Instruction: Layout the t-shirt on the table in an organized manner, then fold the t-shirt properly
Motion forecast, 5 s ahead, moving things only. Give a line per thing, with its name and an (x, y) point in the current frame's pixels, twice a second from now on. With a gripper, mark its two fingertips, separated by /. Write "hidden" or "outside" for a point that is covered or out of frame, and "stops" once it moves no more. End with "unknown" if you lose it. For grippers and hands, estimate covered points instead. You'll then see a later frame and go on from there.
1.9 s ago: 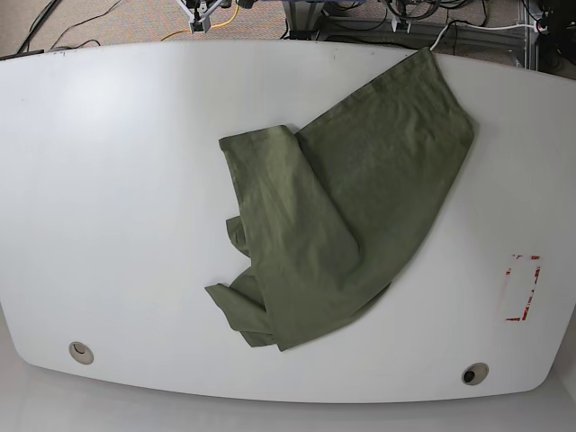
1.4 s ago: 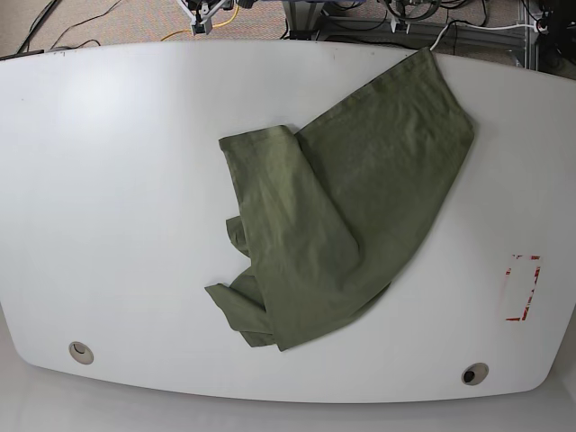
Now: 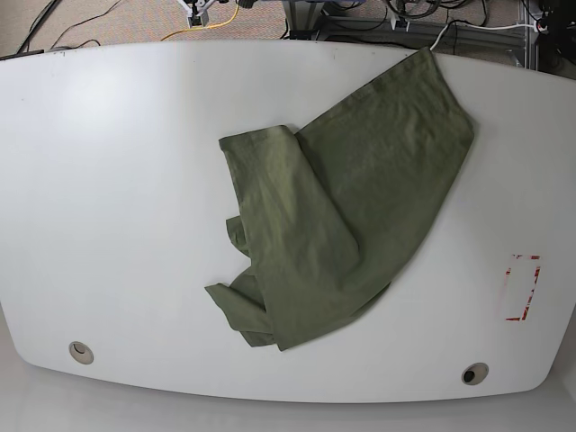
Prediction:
robot's left gripper: outside (401, 2)/(394, 1) (406, 2)/(399, 1) (409, 2)/(402, 1) outside outside outside (484, 12)/(474, 11) (492, 62)/(482, 61) (481, 87)/(471, 86) (489, 94)/(458, 92)
robot's right gripper: (224, 2)/(213, 2) (233, 11)/(222, 11) (229, 6)/(217, 6) outside outside outside outside outside/(177, 0) (192, 58)/(176, 60) (214, 124)/(198, 127) (231, 173)/(201, 181)

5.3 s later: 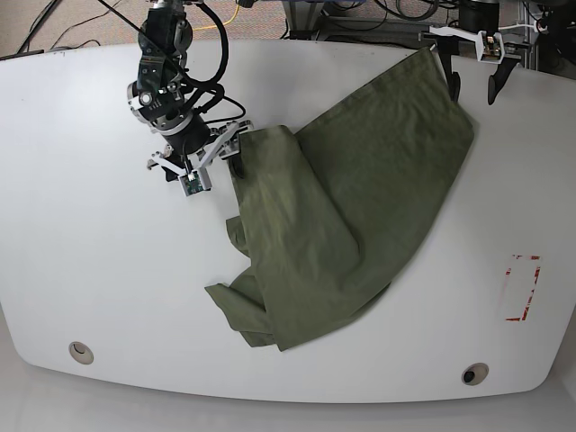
robot's left gripper: (489, 102)/(458, 100) (491, 101)/(459, 99) (491, 101)/(459, 99) (491, 101)/(459, 99) (485, 100)/(454, 97) (441, 87)/(411, 81) (426, 81)/(396, 74) (437, 78)/(408, 72) (466, 76)/(438, 75) (454, 83)/(428, 81) (416, 96)/(415, 96)
robot's right gripper: (239, 179)/(210, 188) (248, 172)/(222, 179) (264, 169)/(239, 177) (255, 169)/(251, 171) (251, 161)/(250, 162) (243, 170)/(242, 171) (229, 177)/(228, 178) (224, 196)/(223, 196) (225, 195)/(224, 196) (225, 194)/(224, 195) (224, 201)/(223, 202)

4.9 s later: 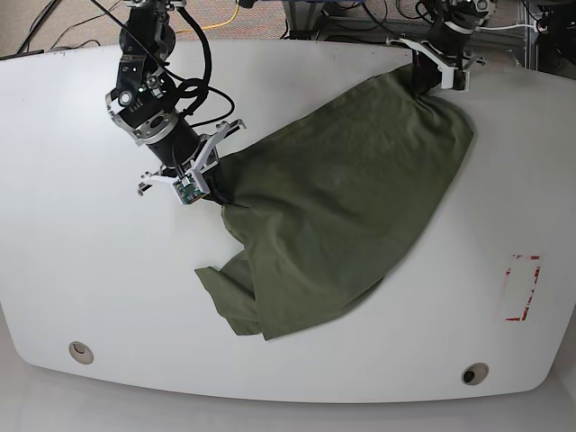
olive green t-shirt: (334, 200) (334, 202) (336, 222) (345, 245) (349, 300) (365, 347) (384, 368) (368, 373) (293, 340) (174, 277) (168, 268)
robot's left gripper: (420, 91)/(419, 91) (419, 103)/(418, 102) (444, 156)/(443, 156) (487, 264)/(486, 264) (529, 368)/(527, 368) outside outside outside outside outside outside
robot's right gripper: (225, 201)/(223, 202) (224, 202)/(223, 203) (221, 242)/(220, 243) (215, 300)/(213, 301) (195, 371)/(194, 372) outside outside outside outside outside outside

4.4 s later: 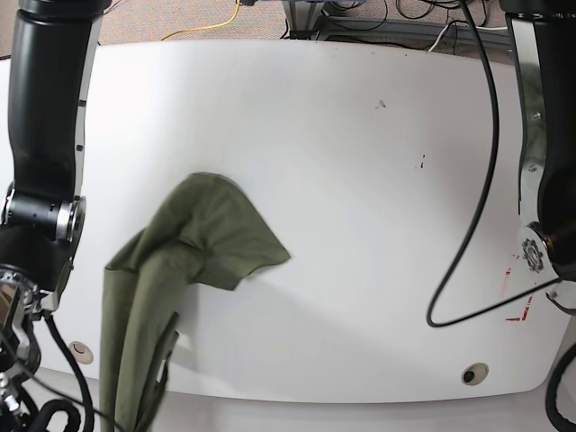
olive green t-shirt: (176, 279) (169, 270) (163, 260) (205, 250) (261, 236) (272, 229) (266, 231) stops
robot's left gripper: outside outside outside outside outside outside (560, 397)/(559, 397) (450, 338)/(450, 338) (436, 323)/(411, 313) (433, 309)/(408, 300) (439, 302)/(415, 293)
robot's right gripper: outside outside (242, 386)/(240, 387) (371, 323)/(370, 325) (436, 245)/(435, 246) (356, 309)/(355, 311) (281, 315)/(280, 316) (284, 274)/(282, 275) (291, 221)/(286, 225) (312, 169)/(267, 210) (204, 211)/(150, 224)

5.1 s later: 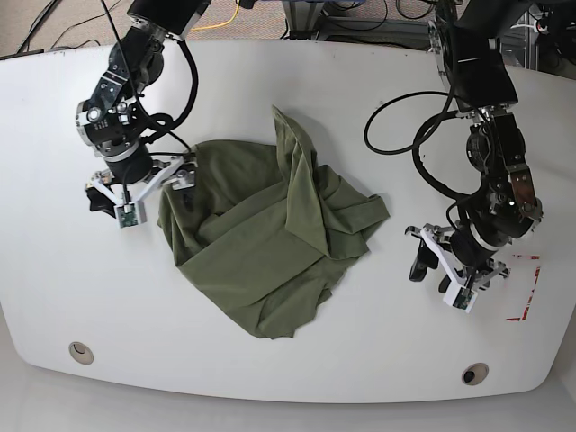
robot's left gripper: (439, 296)/(414, 287) (435, 266)/(410, 254) (432, 241)/(408, 229) (410, 216)/(387, 201) (339, 182)/(319, 162) (302, 180)/(280, 163) (307, 174)/(276, 158) (313, 179)/(276, 163) (300, 170)/(265, 154) (295, 157)/(261, 136) (302, 156)/(276, 134)
robot's right gripper: (190, 214)/(136, 223) (183, 190)/(141, 188) (187, 193)/(159, 188) (192, 186)/(189, 186) (187, 189)/(186, 189) (193, 192)/(192, 192) stops

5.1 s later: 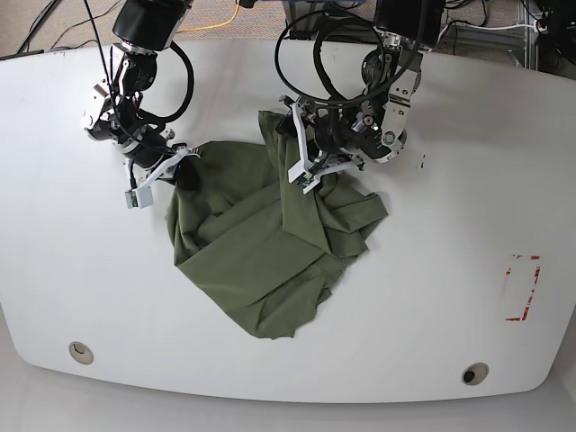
olive green t-shirt: (266, 227) (269, 228) (276, 234) (289, 248) (313, 298) (344, 368) (375, 409) (370, 400) (356, 361) (351, 305) (348, 250)
robot's left gripper: (301, 154)/(278, 135) (290, 151)/(289, 150) (346, 192)/(345, 192) (426, 280)/(425, 280) (487, 390)/(486, 389) outside outside outside outside outside (566, 244)/(565, 244)
robot's right gripper: (194, 191)/(193, 191) (193, 192)/(192, 192) (204, 215)/(203, 216) (186, 264)/(185, 265) (163, 333)/(162, 334) (150, 426)/(148, 426) outside outside (118, 393)/(116, 394) (148, 291)/(147, 291) (160, 209)/(159, 209)

